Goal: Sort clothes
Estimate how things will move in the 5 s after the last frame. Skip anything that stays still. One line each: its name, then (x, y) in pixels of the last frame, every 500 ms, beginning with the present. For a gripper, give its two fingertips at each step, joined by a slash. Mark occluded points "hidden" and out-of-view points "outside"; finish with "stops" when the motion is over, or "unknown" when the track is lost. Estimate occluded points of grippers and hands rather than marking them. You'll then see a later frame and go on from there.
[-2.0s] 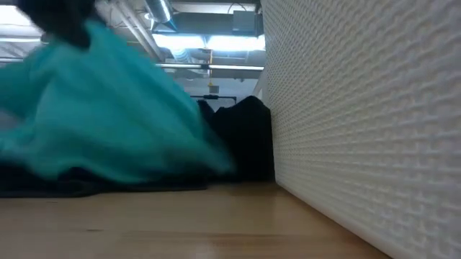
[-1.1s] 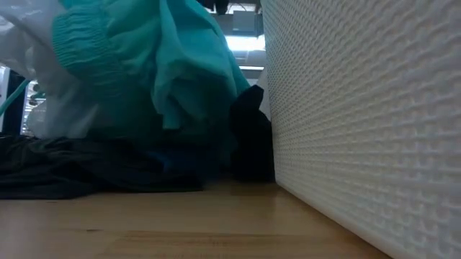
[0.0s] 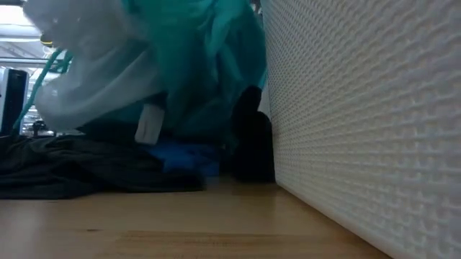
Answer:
teal shorts with white mesh lining: (158, 58) (193, 30) (225, 10) (248, 12) (261, 7) hidden hidden hidden hidden hidden hidden
black garment with white logo: (238, 115) (189, 104) (189, 109) stops
dark boxers with white Puma waistband: hidden (207, 131) (184, 137) stops
robot's left gripper: outside outside (136, 28)/(130, 18) (134, 54)/(128, 45) (137, 54)/(132, 45) stops
robot's right gripper: outside outside outside outside outside outside outside outside (375, 6)/(371, 28) outside outside

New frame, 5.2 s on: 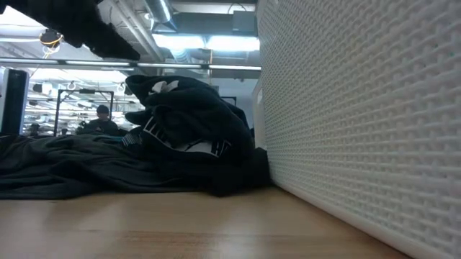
black garment with white logo: (189, 109) (190, 110) (192, 112) (193, 106) (193, 94) (193, 82) (194, 77) (194, 76) (190, 69) (186, 62) (184, 58)
robot's left gripper: (139, 57)/(133, 52) (149, 85)/(142, 91) (156, 86)/(147, 89) (162, 100)/(155, 105) (174, 59)/(173, 59) (181, 34)/(181, 34) (181, 35)/(181, 35) (184, 30)/(184, 29) (183, 32)/(184, 30) (162, 37)/(161, 29) (146, 58)/(145, 51)
robot's right gripper: outside outside/(251, 6) outside/(250, 9) (243, 1)/(249, 14) outside outside (177, 9)/(190, 31) (174, 28)/(185, 43) (180, 21)/(183, 23) outside outside

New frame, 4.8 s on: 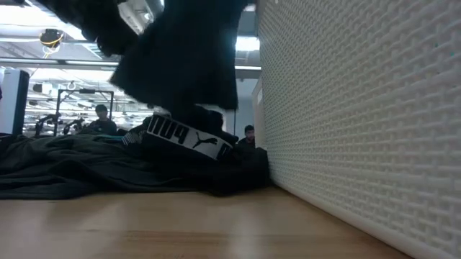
robot's left gripper: (148, 56)/(146, 49) (147, 58)/(145, 50) (147, 57)/(146, 49) (148, 57)/(146, 49) (148, 57)/(147, 48) (148, 57)/(147, 48) (147, 57)/(147, 49) (147, 57)/(146, 49) (149, 68)/(149, 61) (146, 110)/(144, 108) (162, 132)/(161, 133)
robot's right gripper: outside outside outside outside outside (399, 87)/(400, 86) (435, 103)/(434, 104) (362, 6)/(364, 18) outside outside outside

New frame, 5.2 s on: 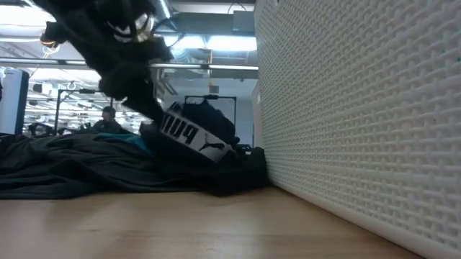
dark boxers with white Puma waistband: (191, 133) (191, 100) (192, 72) (190, 74) (190, 76) (189, 83) (187, 81) (187, 80) (203, 66) (232, 28) hidden
robot's left gripper: (169, 125)/(169, 125) (177, 48)/(177, 48) (182, 26)/(181, 25) (179, 32)/(179, 32) (180, 29)/(180, 28) (178, 23)/(178, 23) (179, 9)/(178, 8) (178, 9)/(178, 9) (180, 19)/(176, 12) (153, 61)/(147, 56) (150, 66)/(144, 60)
robot's right gripper: outside outside outside/(204, 8) outside/(198, 16) (168, 10)/(182, 27) (172, 28)/(185, 40) (165, 28)/(177, 42) (169, 34)/(171, 36) (189, 10)/(191, 12) outside outside

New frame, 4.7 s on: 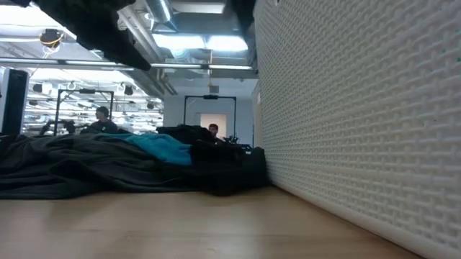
black boxers with dark lettered waistband: (194, 140) (194, 140) (194, 140) (194, 140) (194, 140) (194, 140) (195, 141) (195, 134) (194, 104) (198, 78) (195, 66)
robot's left gripper: (149, 67)/(143, 62) (150, 66)/(145, 60) (152, 65)/(146, 60) (156, 59)/(151, 53) (179, 60)/(178, 56) (188, 112)/(192, 109) (190, 140)/(193, 141) (200, 130)/(200, 130) (195, 55)/(195, 55) outside outside
robot's right gripper: outside outside outside (400, 54)/(400, 61) outside outside outside outside/(317, 0) (294, 6)/(307, 13) outside outside/(233, 4)

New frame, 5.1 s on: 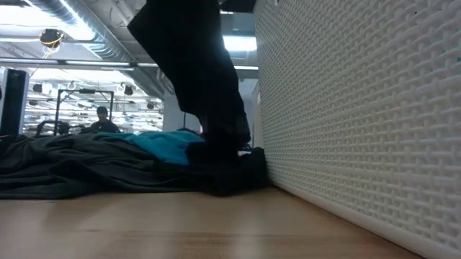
black boxers with dark lettered waistband: (194, 63) (193, 65) (192, 66) (178, 66) (175, 65) (189, 49) (207, 35) hidden hidden hidden hidden
robot's left gripper: outside outside outside outside outside outside (153, 9)/outside (149, 38)/(141, 27) (154, 43)/(146, 31) (156, 38)/(148, 26) (157, 35)/(150, 22)
robot's right gripper: outside/(221, 3) (201, 3)/(210, 18) (198, 12)/(208, 24) (171, 22)/(183, 35) (177, 25)/(178, 26) outside outside outside outside outside (436, 33)/(435, 37)

